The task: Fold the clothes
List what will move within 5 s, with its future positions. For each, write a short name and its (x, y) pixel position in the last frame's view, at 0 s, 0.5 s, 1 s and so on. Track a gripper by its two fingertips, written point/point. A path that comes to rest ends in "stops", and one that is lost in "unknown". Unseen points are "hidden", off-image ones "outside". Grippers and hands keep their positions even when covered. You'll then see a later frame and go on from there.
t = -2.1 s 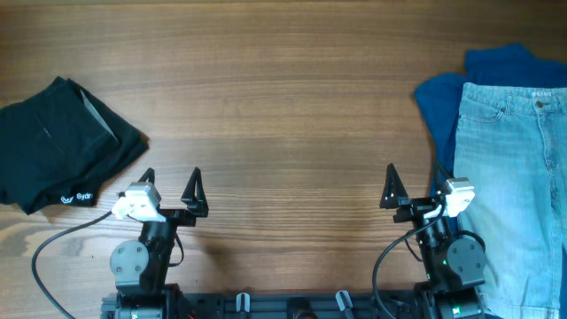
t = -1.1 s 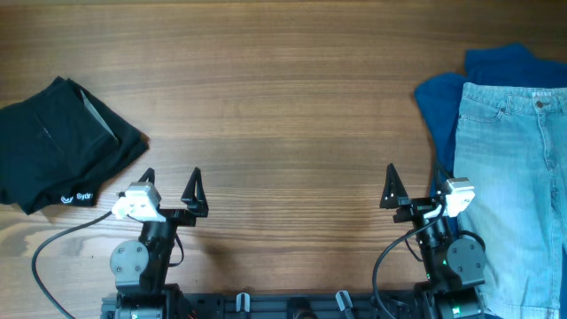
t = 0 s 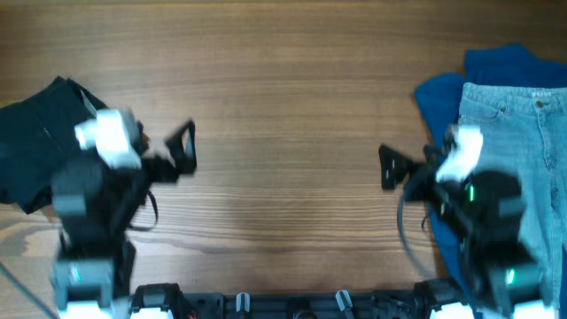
light blue denim shorts: (514, 202) (514, 202) (514, 202) (516, 201) (520, 201) (511, 199) (511, 201) (511, 200) (504, 186) (380, 172) (358, 173)
robot's left gripper: (143, 126)/(190, 126) (152, 107)/(195, 95) (152, 107)/(195, 95) (152, 108)/(196, 96) (153, 108)/(196, 96) (153, 108)/(196, 96) (153, 108)/(196, 96) (153, 108)/(196, 96) (150, 105)/(194, 93) (106, 108)/(161, 97) (262, 105)/(294, 114)
robot's right gripper: (381, 147)/(423, 146) (440, 74)/(475, 92) (457, 96)/(479, 109) (460, 112)/(471, 118) (467, 117)/(469, 118) (479, 85)/(502, 97) (458, 110)/(464, 114) (456, 96)/(466, 102) (495, 78)/(495, 78) (258, 125)/(290, 111) (381, 66)/(420, 74)

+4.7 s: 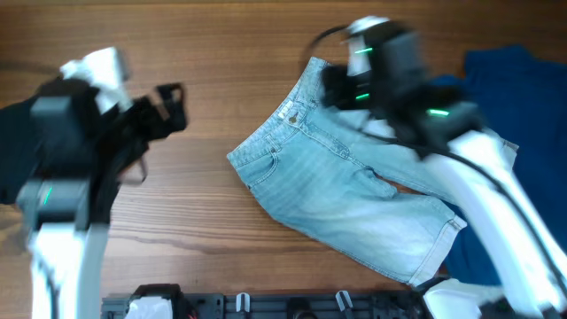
light blue denim shorts: (360, 173) (358, 173) (294, 156) (254, 148) (245, 147) (254, 144) (260, 142) (261, 142) (262, 142) (255, 133) (248, 117)
robot's left gripper: (129, 100)/(179, 89) (271, 108)/(298, 116) (255, 109)/(256, 110) (131, 123)/(140, 117) (98, 127)/(134, 105) (101, 146)/(142, 119) (127, 206)/(150, 181) (151, 188)/(151, 188) (153, 190)/(154, 189) (145, 195)/(145, 194) (118, 128)/(119, 128)
robot's right gripper: (322, 75)/(358, 75) (381, 73)/(419, 81) (381, 74)/(419, 81) (361, 105)/(393, 113) (346, 175)/(373, 175) (369, 154)/(370, 154) (370, 151)/(398, 157) (366, 196)/(394, 204) (359, 219)/(371, 225) (378, 196)/(379, 196) (371, 104)/(372, 104)

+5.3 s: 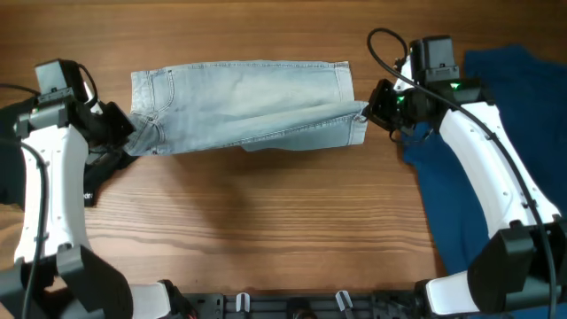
light blue denim shorts: (245, 106) (245, 98) (249, 122) (258, 117) (271, 129) (270, 133) (270, 134) (269, 135) (263, 127) (255, 111) (254, 114)
robot's left gripper: (123, 138)/(123, 138) (128, 107)/(128, 107) (137, 175)/(137, 175) (141, 180)/(141, 180) (167, 190)/(172, 187) (170, 187)/(181, 180) (204, 237)/(218, 228) (211, 237)/(213, 236) (184, 218)/(185, 217) (160, 160)/(161, 158) (176, 222)/(183, 213)
robot's right gripper: (365, 112)/(365, 112) (349, 84)/(349, 84) (376, 133)/(377, 133) (371, 125)/(372, 126) (408, 112)/(411, 114) (386, 99)/(388, 100) (386, 106)/(388, 107) (386, 108)/(388, 109) (379, 97)/(381, 98) (365, 56)/(366, 57) (373, 91)/(375, 91)

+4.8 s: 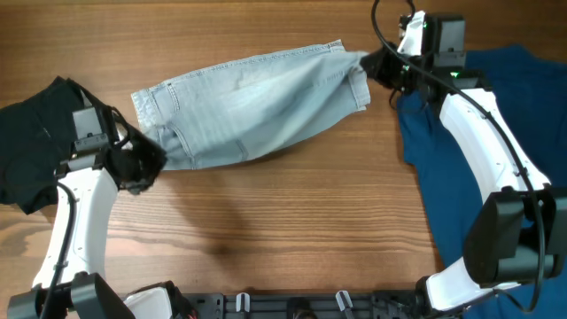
light blue denim shorts: (251, 108) (259, 124) (261, 132) (260, 134) (260, 134) (260, 134) (261, 135) (262, 136) (262, 136) (261, 136) (263, 142)
robot's left gripper: (164, 165)/(166, 163) (178, 227)/(192, 212) (212, 216)/(235, 215) (222, 224)/(241, 227) (209, 222)/(229, 219) (199, 251)/(213, 238) (208, 235)/(209, 234) (205, 242)/(207, 239) stops
robot's right gripper: (361, 65)/(362, 66) (391, 98)/(395, 99) (393, 98)/(397, 100) (394, 97)/(398, 99) (387, 131)/(404, 139) (407, 136)/(423, 145) (405, 136)/(422, 145) (390, 140)/(407, 149) (392, 163)/(407, 171) (382, 141)/(396, 147) (385, 147)/(388, 148)

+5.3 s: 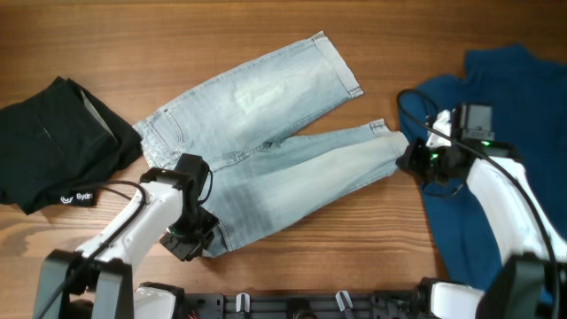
light blue denim shorts: (264, 145) (260, 127) (253, 113) (244, 112) (240, 112) (249, 114) (261, 117) stops
robot's left gripper: (201, 254)/(203, 251) (182, 210)/(182, 209) (159, 153)/(159, 152) (143, 169)/(154, 146) (146, 155)/(161, 142) (167, 170)/(186, 159) (178, 140)/(184, 137) (167, 132)/(177, 126) (169, 151)/(182, 143) (144, 138)/(167, 127) (149, 139)/(167, 132)
robot's right gripper: (399, 161)/(400, 162) (401, 103)/(402, 103) (356, 64)/(357, 65) (334, 65)/(349, 75) (347, 98)/(370, 108) (339, 96)/(343, 99) (373, 109)/(408, 121) (361, 112)/(393, 116) (333, 112)/(355, 120) (346, 76)/(373, 80) (343, 81)/(359, 81)

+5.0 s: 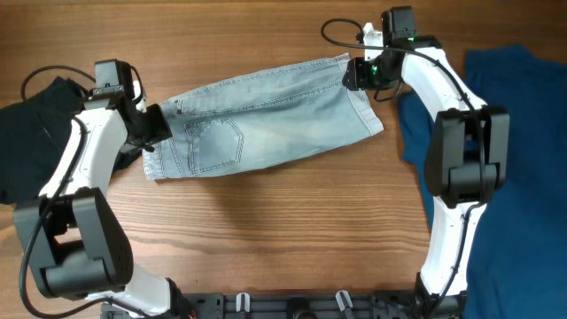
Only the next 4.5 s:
light blue denim shorts: (264, 120) (262, 117) (260, 115) (258, 115) (262, 122) (275, 124) (288, 126) (298, 127) (272, 141) (256, 135)
robot's left gripper: (149, 139)/(167, 132) (144, 133)/(162, 126) (139, 124)/(157, 116) (136, 136)/(157, 126) (137, 142)/(171, 123) (137, 145)/(171, 125) (164, 145)/(196, 130) (193, 144)/(214, 135) (189, 160)/(190, 160) (175, 105)/(176, 105)
robot's right gripper: (343, 81)/(359, 81) (348, 49)/(348, 50) (340, 59)/(363, 65) (356, 110)/(372, 113) (374, 129)/(395, 133) (349, 142)/(350, 143) (383, 140)/(389, 142) (338, 141)/(348, 143) (320, 164)/(331, 167) (332, 145)/(340, 146)

